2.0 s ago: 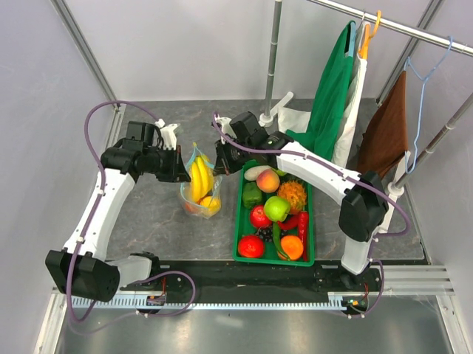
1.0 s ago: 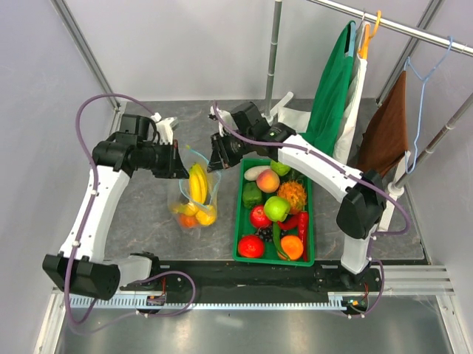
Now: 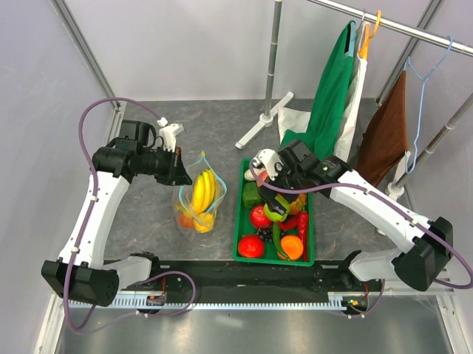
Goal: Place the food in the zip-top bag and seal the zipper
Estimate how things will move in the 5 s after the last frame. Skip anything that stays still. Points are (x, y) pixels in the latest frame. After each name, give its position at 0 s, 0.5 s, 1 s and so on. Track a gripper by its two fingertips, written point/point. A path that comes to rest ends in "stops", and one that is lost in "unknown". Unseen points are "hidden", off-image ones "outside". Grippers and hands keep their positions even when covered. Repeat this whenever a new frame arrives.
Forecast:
green apple: (276, 209) (276, 209) (275, 207) (233, 167) (207, 186) (202, 208) (207, 213) (207, 215) (197, 210) (189, 205) (192, 204)
small orange-red fruit: (186, 219) (186, 219) (186, 219) (186, 219) (187, 219) (187, 219) (188, 218) (188, 217) (202, 216) (216, 217) (218, 215)
robot's left gripper: (192, 182)/(192, 182) (192, 182)/(192, 182) (193, 182)/(193, 182) (193, 182)/(193, 182) (195, 183)/(195, 183) (197, 183)/(197, 183) (198, 184)/(198, 184) (198, 184)/(198, 184) (192, 163)/(193, 163) (177, 171)/(187, 174) (174, 184)/(184, 186)
robot's right gripper: (270, 209)/(283, 188) (270, 221)/(281, 199) (268, 214)/(277, 197) (233, 173)/(245, 157) (201, 193)/(211, 177) (199, 217)/(206, 192) (225, 180)/(240, 163) (228, 198)/(231, 195) (199, 189)/(199, 189) (210, 179)/(210, 179) (212, 178)/(212, 178)

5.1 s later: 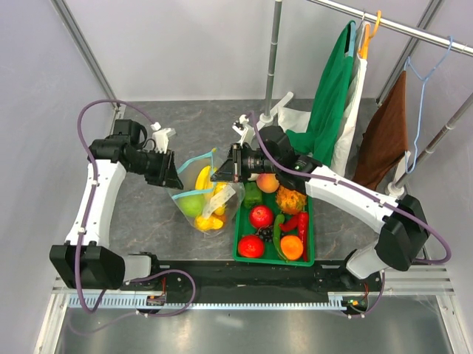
clear zip-top bag: (206, 194) (201, 193) (201, 186) (203, 187) (205, 195) (206, 195) (207, 195) (208, 195) (207, 194) stops
green apple: (192, 204) (188, 204) (189, 194) (190, 190) (192, 195) (192, 196) (193, 198) (194, 198) (192, 196) (191, 193) (190, 192)
small yellow fruit: (208, 222) (208, 221) (201, 212) (196, 212) (197, 219) (197, 220) (197, 221) (197, 221) (196, 220) (195, 216) (195, 214)
small orange-red fruit: (218, 215) (217, 215) (210, 207) (206, 208) (208, 217) (208, 218) (208, 219) (209, 219) (208, 217) (208, 214) (208, 213)
robot's left gripper: (180, 186)/(183, 186) (169, 163)/(181, 166) (172, 183)/(174, 183) (199, 173)/(199, 173) (198, 179)/(198, 179) (200, 180)/(200, 180) (201, 181)/(201, 181) (201, 181)/(201, 181) (193, 168)/(202, 176) (220, 150)/(223, 162) (233, 160)/(234, 169)
robot's right gripper: (212, 178)/(212, 178) (201, 180)/(201, 180) (204, 180)/(204, 180) (196, 180)/(197, 180) (220, 182)/(232, 168) (245, 180)/(250, 163) (238, 173)/(240, 163) (233, 165)/(234, 161) (235, 165)/(235, 165) stops

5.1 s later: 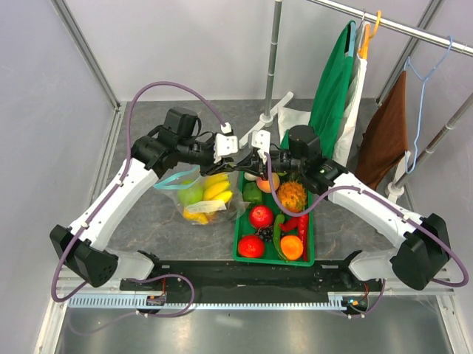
green apple: (190, 192) (187, 193) (184, 197) (185, 199) (186, 200) (186, 201) (187, 202) stops
small yellow fruit: (195, 214) (194, 215) (195, 217) (198, 217) (202, 215) (204, 213) (205, 213) (207, 212) stops
small orange-red fruit: (208, 212) (207, 213) (208, 214) (211, 212) (213, 208) (214, 206) (215, 205) (216, 204) stops
robot's left gripper: (234, 162)/(234, 169) (226, 171)/(226, 172) (211, 171)/(212, 172) (216, 169)/(216, 170) (217, 169)/(218, 174) (217, 168)/(218, 175) (214, 171)/(215, 173) (208, 167)/(211, 179) (219, 164)/(221, 174) (216, 169)/(217, 171) (206, 173)/(206, 175)
robot's right gripper: (234, 167)/(234, 167) (234, 168)/(234, 168) (233, 169)/(234, 163) (220, 177)/(220, 164) (219, 170)/(219, 170) (220, 170)/(220, 170) (222, 172)/(222, 172) (222, 171)/(222, 171) (222, 171)/(222, 171) (222, 171)/(222, 171) (225, 168)/(225, 168)

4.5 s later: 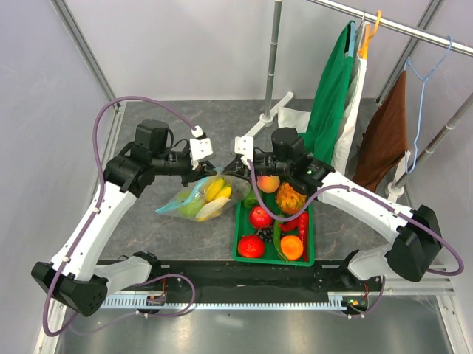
robot's left gripper: (216, 170)/(216, 171) (205, 173)/(206, 175) (215, 163)/(218, 175) (223, 166)/(223, 168) (222, 169)/(222, 169) (222, 171)/(222, 171) (212, 176)/(212, 176) (207, 179)/(207, 179) (211, 175)/(211, 175) (208, 177)/(208, 177) (194, 180)/(194, 180)
robot's right gripper: (222, 171)/(222, 171) (226, 168)/(226, 168) (226, 168)/(226, 168) (225, 169)/(225, 169) (224, 171)/(224, 162) (224, 169)/(224, 169) (227, 166)/(227, 166) (226, 179)/(226, 156) (215, 179)/(214, 165) (215, 174)/(215, 174) (222, 166)/(222, 166)

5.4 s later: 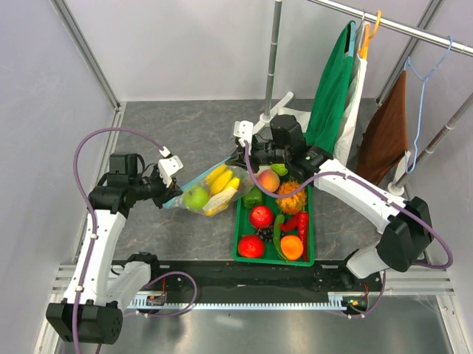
clear zip-top bag: (211, 188) (213, 184) (211, 176) (210, 184) (207, 188) (202, 174) (200, 144) (199, 146) (195, 165) (188, 174) (187, 175)
green apple: (196, 198) (196, 190) (194, 181) (195, 190) (194, 196) (196, 190) (204, 154) (207, 156) (205, 177) (198, 181) (198, 181)
yellow banana bunch: (221, 180) (221, 176) (220, 168) (218, 175) (216, 178) (205, 162) (193, 137) (188, 142) (183, 161) (176, 169) (175, 170)
small yellow fruit: (215, 207) (214, 200) (213, 193) (215, 200) (215, 205) (211, 198) (214, 163) (217, 153) (214, 159) (205, 162) (205, 162)
small orange-red fruit: (227, 194) (227, 188) (226, 182) (226, 188) (224, 193) (212, 187) (204, 166) (205, 152) (207, 147) (202, 149) (202, 149)
robot's left gripper: (181, 191)/(181, 191) (168, 195)/(168, 195) (160, 179)/(168, 190) (185, 173)/(190, 188) (194, 182)/(194, 182) (195, 176)/(195, 176) (193, 131)/(193, 131) (185, 144)/(185, 144) (189, 194)/(194, 183) (171, 172)/(185, 157) (149, 134)/(171, 132)
robot's right gripper: (227, 161)/(227, 161) (229, 159)/(229, 159) (229, 153)/(229, 153) (221, 159)/(221, 159) (218, 163)/(218, 163) (210, 158)/(219, 132) (213, 132)/(229, 110) (223, 127)/(241, 107) (224, 129)/(241, 108) (231, 134)/(249, 112) (273, 156)/(296, 134)

